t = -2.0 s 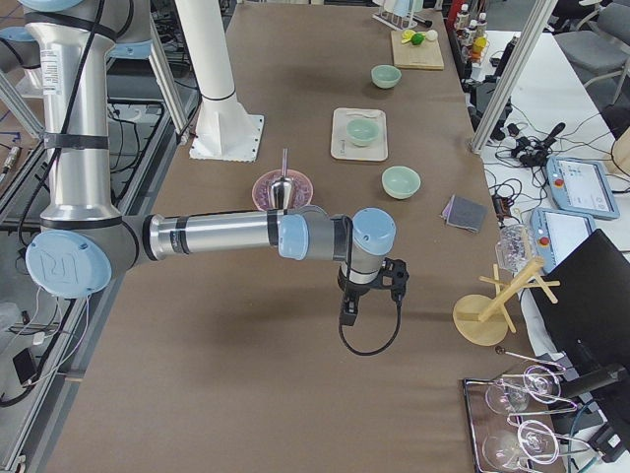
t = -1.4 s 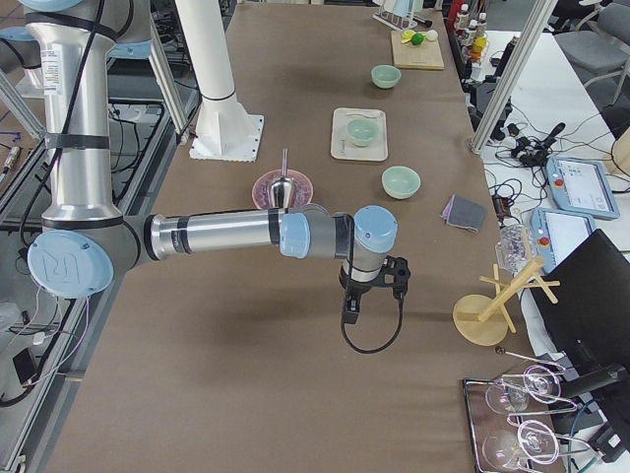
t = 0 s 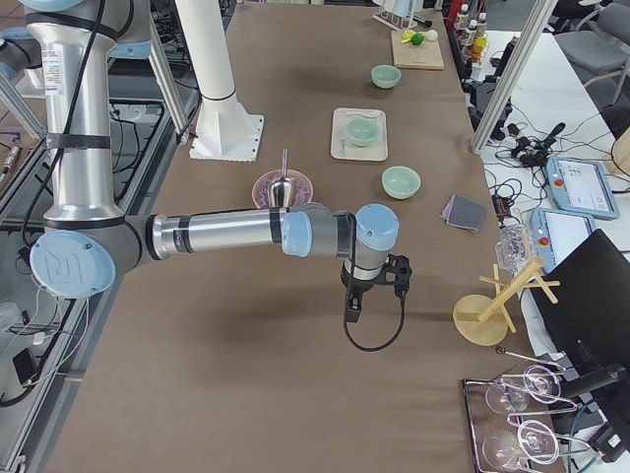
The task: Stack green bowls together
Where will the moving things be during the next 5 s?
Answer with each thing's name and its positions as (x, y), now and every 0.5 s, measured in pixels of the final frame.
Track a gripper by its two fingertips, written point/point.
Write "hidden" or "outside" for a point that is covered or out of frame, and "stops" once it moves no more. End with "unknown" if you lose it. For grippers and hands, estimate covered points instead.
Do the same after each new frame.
robot's left gripper: outside/(364, 2) outside/(364, 2) outside/(364, 2) outside/(364, 7) (368, 6)/(370, 15) (369, 38)/(370, 47) (370, 54)/(371, 64) (379, 61)/(380, 72) (382, 60)/(383, 70) (384, 65)/(384, 72) (384, 70)/(384, 72)
robot's right gripper: (352, 283)/(349, 316) (352, 283)/(349, 316) (352, 283)/(349, 316) (352, 282)/(349, 314) (356, 276)/(354, 308) (366, 264)/(366, 294) (373, 250)/(373, 279) (377, 241)/(378, 268) (380, 238)/(381, 265) stops

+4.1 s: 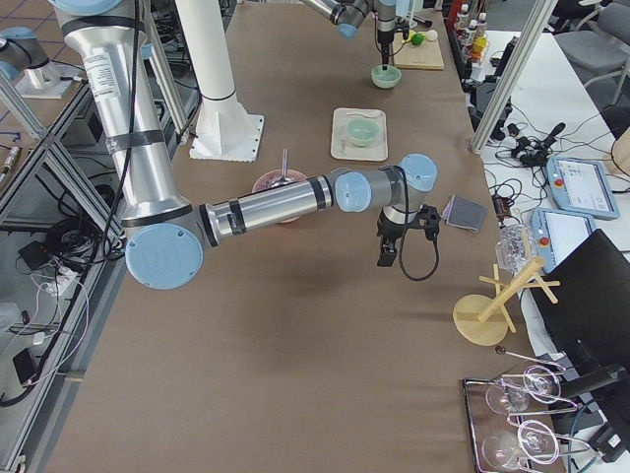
light green bowl: (386, 76) (387, 76) (387, 76) (391, 75) (399, 72) (406, 70) (406, 72) (402, 79) (394, 89) (386, 100) (378, 110)
light green bowl: hidden hidden hidden hidden hidden (401, 182) (401, 182) (398, 182) (397, 179) (400, 174) (403, 169)
robot's left gripper: (383, 60)/(383, 70) (384, 66)/(384, 72) (384, 70)/(384, 72) (392, 58)/(392, 59) (401, 53)/(401, 53) (401, 64)/(401, 64) (400, 66)/(400, 66) (397, 70)/(397, 70) (386, 86)/(386, 86) (377, 100)/(377, 100) (370, 102)/(371, 103)
robot's right gripper: (380, 237)/(381, 264) (381, 235)/(381, 262) (381, 235)/(381, 261) (386, 225)/(387, 251) (389, 190)/(389, 211) (393, 188)/(393, 208) (397, 184)/(397, 202) (394, 192)/(394, 200) (393, 194)/(393, 196) (397, 188)/(397, 189) (400, 183)/(400, 184)

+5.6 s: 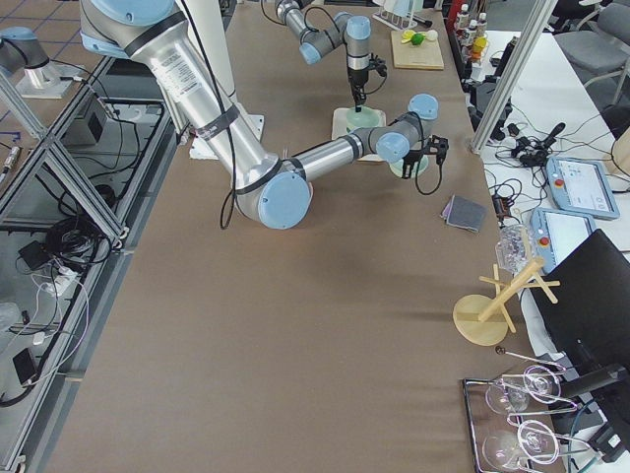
light green bowl: (408, 163) (409, 163) (409, 163) (409, 164) (409, 164) (409, 164) (409, 163) (407, 156) (399, 135) (391, 115) (379, 119)
robot's left gripper: (358, 112)/(358, 112) (357, 113)/(357, 113) (358, 115)/(358, 115) (359, 118)/(359, 118) (360, 118)/(360, 119) (360, 119)/(360, 119) (360, 119)/(361, 120) (365, 105)/(370, 113) (376, 81)/(382, 90) (381, 60)/(384, 69) (381, 59)/(384, 68)
robot's right gripper: (404, 177)/(404, 178) (406, 176)/(405, 177) (405, 177)/(405, 178) (405, 178)/(405, 179) (405, 179)/(404, 180) (405, 179)/(404, 180) (405, 178)/(404, 179) (404, 172)/(404, 173) (400, 150)/(400, 151) (386, 129)/(386, 130) (373, 130)/(373, 131)

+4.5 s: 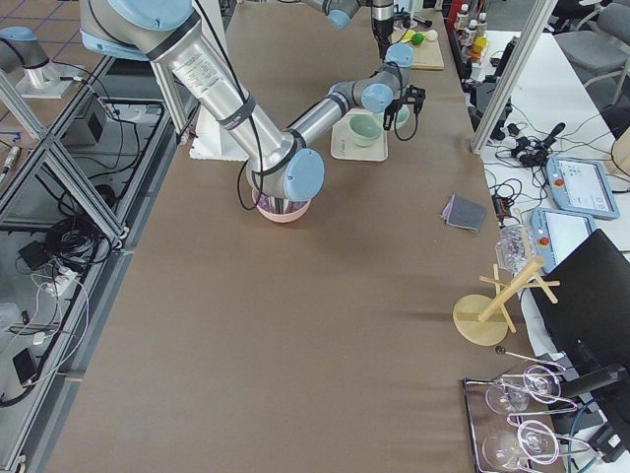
light green bowl: (392, 115) (380, 119) (371, 122) (369, 124) (367, 126) (366, 126) hidden hidden (366, 126) stops
robot's left gripper: (381, 60)/(384, 69) (381, 59)/(384, 68) (381, 59)/(384, 68) (380, 60)/(383, 69) (380, 60)/(383, 69) (382, 51)/(386, 60) (378, 15)/(379, 25) outside outside outside outside
robot's right gripper: (387, 130)/(387, 131) (374, 130)/(374, 130) (367, 134)/(367, 135) (365, 136)/(364, 137) (368, 129)/(366, 141) (373, 121)/(369, 139) (362, 139)/(360, 157) (364, 206)/(371, 229) (361, 275)/(370, 306) (348, 306)/(353, 341) (348, 300)/(351, 335)

